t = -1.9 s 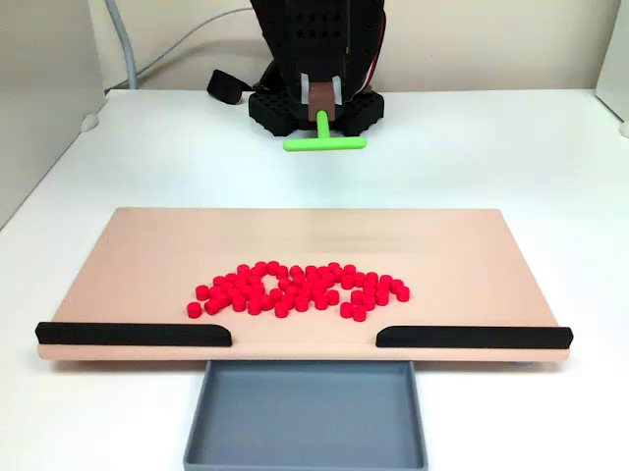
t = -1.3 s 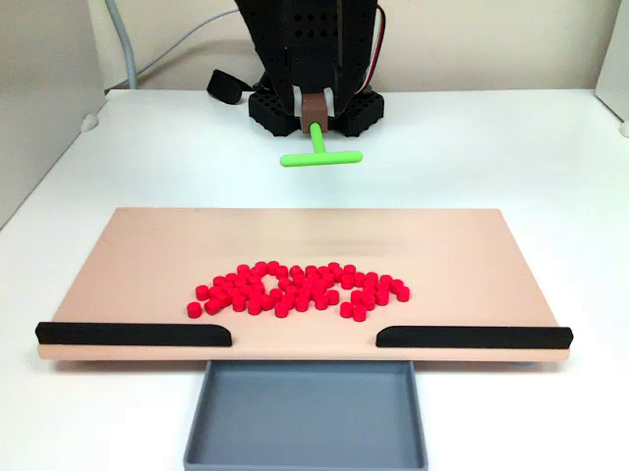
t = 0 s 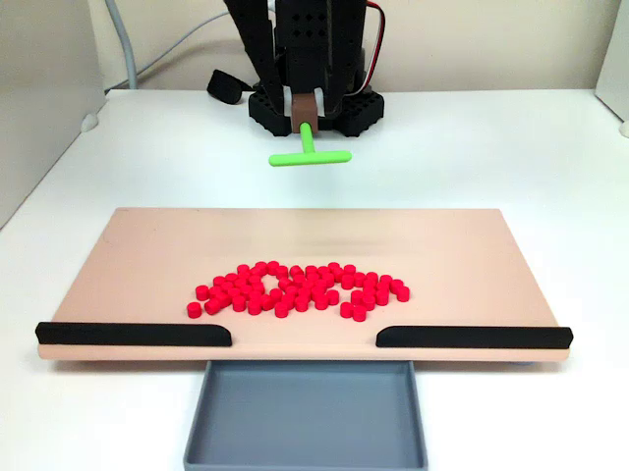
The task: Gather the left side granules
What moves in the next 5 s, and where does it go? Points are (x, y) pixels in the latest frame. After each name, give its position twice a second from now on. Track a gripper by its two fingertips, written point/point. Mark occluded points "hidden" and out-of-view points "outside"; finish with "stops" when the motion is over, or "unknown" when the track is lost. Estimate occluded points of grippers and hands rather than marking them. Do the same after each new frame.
green T-shaped pusher with brown handle: (308, 132) (315, 131) (374, 141) (437, 176) (488, 211) (486, 234) (486, 250) (487, 260) (483, 271) (480, 283) (477, 286)
gripper: (288, 117)/(310, 116) (299, 112)/(320, 114) (375, 117)/(396, 120) (454, 149)/(471, 157) (515, 188)/(526, 198) (525, 218)/(537, 229) (521, 237)/(530, 249) (520, 246)/(527, 259) (516, 255)/(523, 268) (517, 265)/(524, 278) (510, 272)/(518, 285)

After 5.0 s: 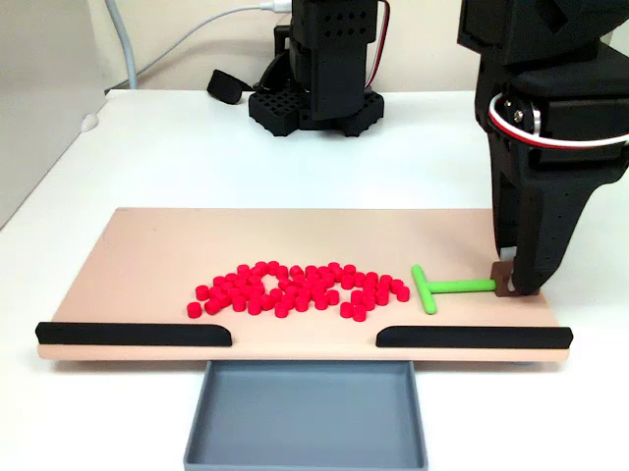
green T-shaped pusher with brown handle: (477, 286) (477, 286) (472, 287) (450, 290) (436, 291) (426, 292) (415, 293) (406, 294) (407, 229) (408, 163) (325, 134)
pile of red granules: (298, 290) (298, 290) (298, 290) (294, 290) (290, 290) (287, 290) (284, 291) stops
gripper: (510, 272)/(518, 285) (511, 272)/(518, 286) (506, 274)/(513, 287) (484, 279)/(490, 293) (470, 280)/(475, 294) (453, 283)/(457, 298) (440, 284)/(445, 299) (435, 284)/(440, 299) (488, 233)/(495, 245) (433, 148)/(451, 155) (315, 117)/(337, 117)

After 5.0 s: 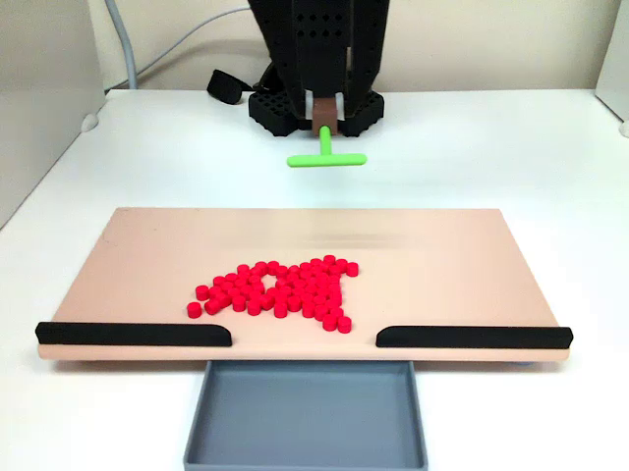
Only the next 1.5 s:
green T-shaped pusher with brown handle: (325, 134) (297, 132) (292, 139) (292, 147)
gripper: (315, 117)/(337, 117) (280, 116)/(302, 116) (280, 120)/(301, 121) (281, 128)/(302, 129)

